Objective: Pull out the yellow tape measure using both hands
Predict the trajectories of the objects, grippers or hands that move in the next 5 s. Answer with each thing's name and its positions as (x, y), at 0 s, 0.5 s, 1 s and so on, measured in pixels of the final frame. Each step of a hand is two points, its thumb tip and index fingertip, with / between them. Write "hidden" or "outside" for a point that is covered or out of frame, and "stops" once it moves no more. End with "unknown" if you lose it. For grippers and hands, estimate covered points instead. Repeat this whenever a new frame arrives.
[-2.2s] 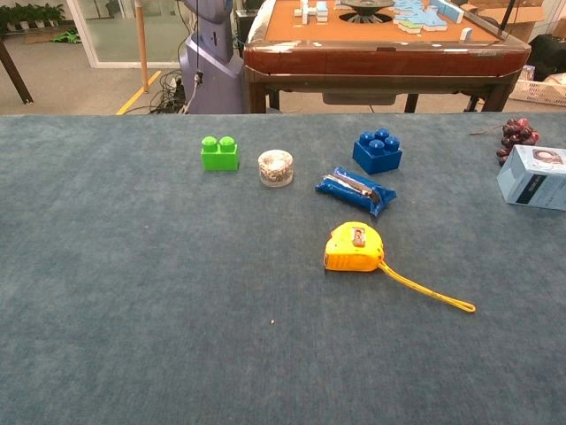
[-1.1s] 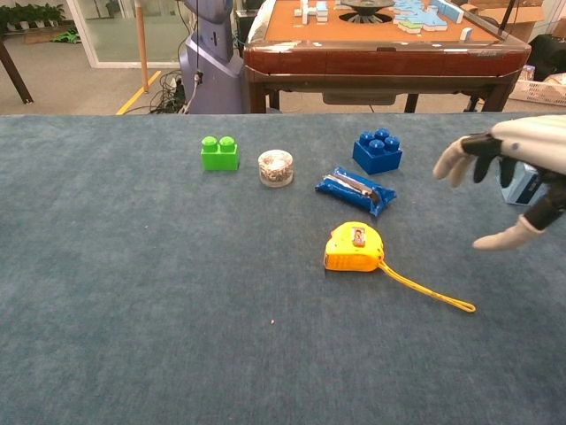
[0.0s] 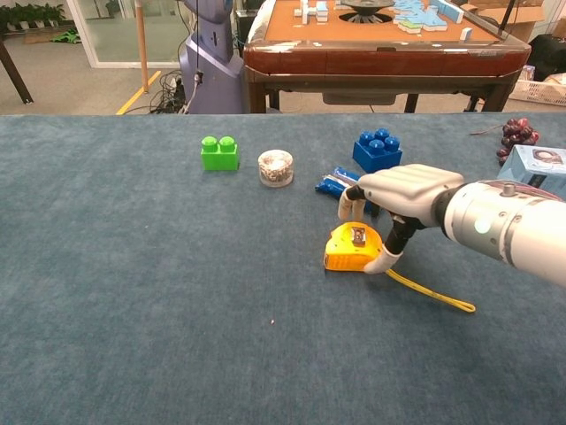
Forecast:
yellow tape measure: (355, 248) (355, 248) (336, 241) (281, 191) (237, 165) (214, 164) (205, 161) (200, 166) (199, 169) (201, 167) (204, 167)
left robot hand: outside outside outside (27, 163)/(43, 70) (95, 148)/(101, 68) (143, 160)/(141, 83) (165, 163)/(160, 88) (173, 165)/(167, 92) (174, 167)/(166, 95) (171, 166)/(161, 95) (169, 164)/(158, 93)
right robot hand: (365, 269)/(342, 218) (359, 268)/(339, 223) (340, 260)/(323, 217) (284, 210)/(274, 164) (241, 184)/(239, 137) (216, 184)/(219, 137) (204, 182)/(211, 136) (197, 186)/(205, 140) (196, 188)/(204, 143) (198, 185)/(206, 141) (202, 185)/(209, 141)

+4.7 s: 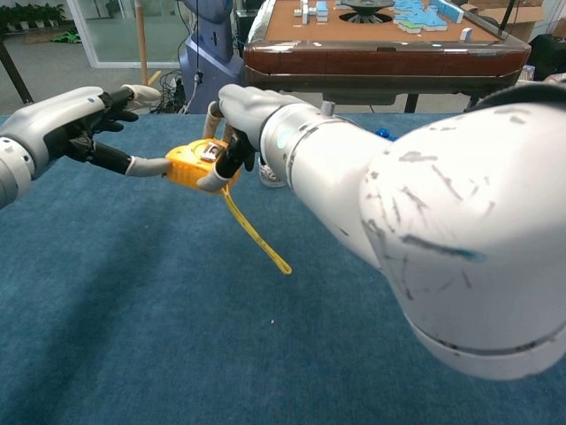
yellow tape measure: (202, 165) (205, 168) (210, 172) (212, 174) (212, 170) (214, 168) (216, 167) (219, 164) (223, 158) (238, 155) (264, 157)
left robot hand: (169, 165)/(159, 95) (169, 163)/(157, 92) (160, 159)/(147, 89) (146, 154)/(130, 89) (134, 158)/(123, 103) (133, 158)/(134, 137) (127, 153)/(132, 145) (120, 146)/(127, 148) (110, 140)/(118, 147) (105, 132)/(113, 140) (95, 127)/(105, 135)
right robot hand: (199, 183)/(207, 139) (203, 186)/(211, 142) (208, 190)/(215, 146) (211, 191)/(218, 148) (212, 188)/(219, 145) (213, 185)/(220, 143) (215, 183)/(222, 142) (218, 180)/(225, 140) (224, 173)/(230, 133) (240, 169)/(243, 129) (268, 172)/(266, 131)

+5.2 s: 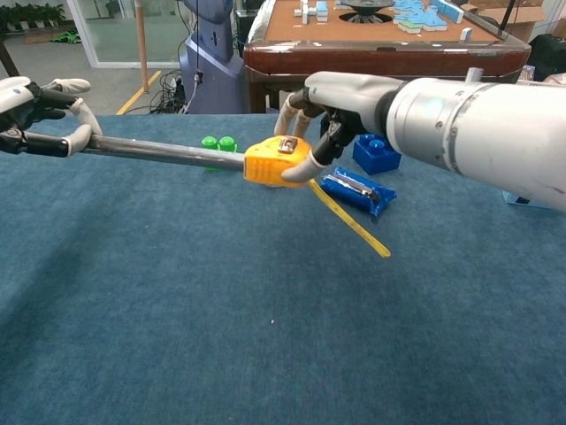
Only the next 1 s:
yellow tape measure: (279, 161) (319, 167) (363, 169)
right robot hand: (284, 175)/(279, 135) (325, 181)/(315, 142) (370, 182)/(356, 143)

